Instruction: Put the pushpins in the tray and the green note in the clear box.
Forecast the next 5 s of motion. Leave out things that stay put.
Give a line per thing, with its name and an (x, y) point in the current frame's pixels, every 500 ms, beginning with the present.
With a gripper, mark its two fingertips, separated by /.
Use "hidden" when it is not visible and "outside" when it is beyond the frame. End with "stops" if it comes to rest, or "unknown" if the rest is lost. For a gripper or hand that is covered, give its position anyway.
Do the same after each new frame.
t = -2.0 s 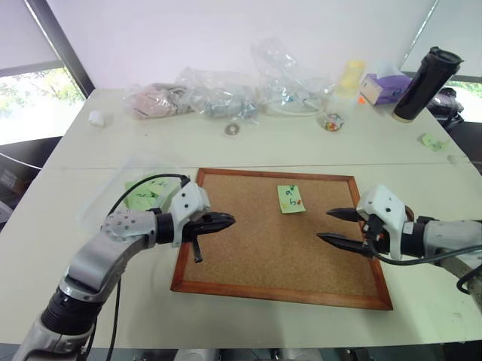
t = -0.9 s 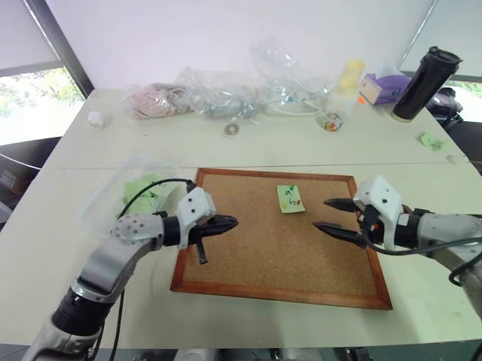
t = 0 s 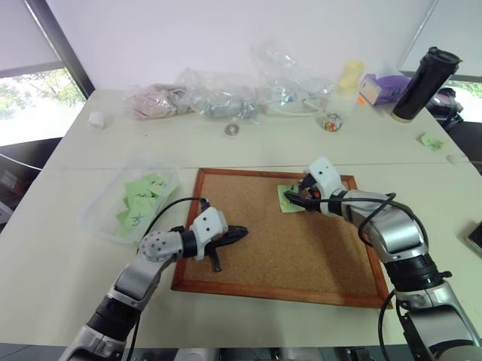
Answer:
dark green pushpin: (291, 187) (290, 187) (316, 193) (359, 201) (389, 210) hidden (393, 231) hidden hidden hidden hidden
right gripper: (284, 193)/(298, 183) (287, 188)/(293, 185) (314, 193)/(318, 190) (358, 201)/(361, 199) (388, 210)/(392, 208) (375, 218)/(404, 217) (361, 190)/(389, 180) (296, 208)/(318, 191) (294, 205)/(304, 197) (295, 202)/(299, 200) (298, 202)/(302, 201)

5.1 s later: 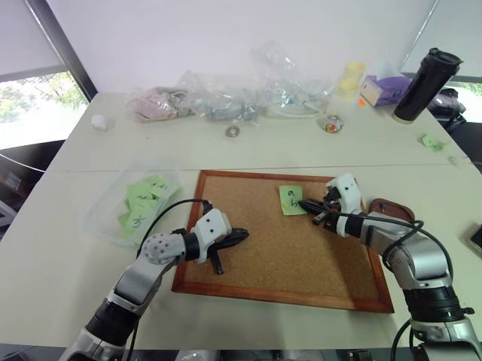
right gripper: (298, 202)/(303, 201) (298, 202)/(308, 196) (296, 202)/(306, 193) (294, 205)/(301, 199) (295, 204)/(300, 200) (293, 204)/(299, 199) (287, 205)/(299, 194) (282, 208)/(296, 194) (286, 209)/(298, 199) (293, 203)/(297, 201) (300, 198)/(303, 196)

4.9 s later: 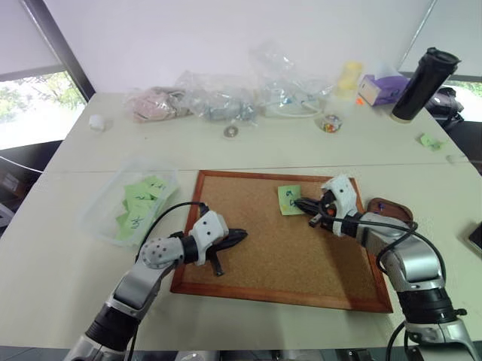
green paper note: (291, 200) (291, 199) (291, 199) (291, 199) (291, 199) (291, 199) (291, 199) (291, 199) (291, 199) (298, 186) (294, 201)
red pushpin: (297, 203) (326, 181) (383, 205) (386, 214) hidden (378, 217) hidden hidden (378, 217) hidden hidden
left gripper: (248, 235)/(246, 232) (249, 235)/(247, 232) (250, 235)/(248, 232) (250, 235)/(248, 232) (250, 235)/(248, 232) (250, 235)/(248, 232) (249, 235)/(247, 232) (249, 235)/(247, 232) (249, 235)/(247, 232) (249, 235)/(247, 232) (252, 204)/(246, 196)
right gripper: (294, 202)/(297, 200) (323, 181)/(327, 179) (381, 205)/(385, 203) (383, 214)/(389, 212) (373, 218)/(403, 214) (344, 211)/(370, 200) (313, 210)/(332, 196) (298, 208)/(310, 200) (284, 207)/(288, 204) (291, 194)/(294, 191) (288, 213)/(291, 208)

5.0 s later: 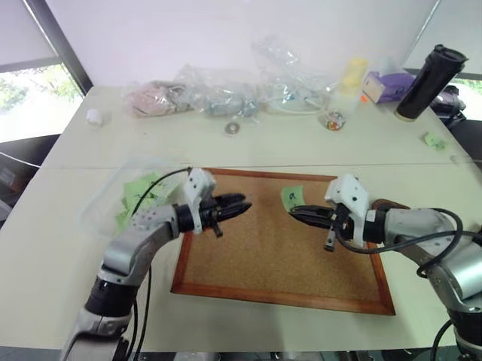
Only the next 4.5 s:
green paper note: (294, 201) (278, 195) (272, 204) (265, 217) (261, 222) (261, 232) (261, 232) (257, 233) (217, 193) (142, 196)
left gripper: (252, 204)/(246, 196) (282, 197)/(267, 184) (276, 202)/(265, 194) (269, 210)/(263, 206) (264, 212)/(261, 211) (264, 223)/(261, 221) (264, 223)/(261, 222) (261, 223)/(258, 221) (224, 182)/(218, 177) (141, 185)/(130, 178)
right gripper: (288, 213)/(291, 208) (274, 210)/(277, 205) (287, 195)/(291, 191) (305, 178)/(308, 174) (379, 196)/(383, 194) (390, 211)/(395, 209) (385, 220)/(415, 214) (374, 206)/(403, 193) (299, 211)/(317, 184) (288, 214)/(303, 186)

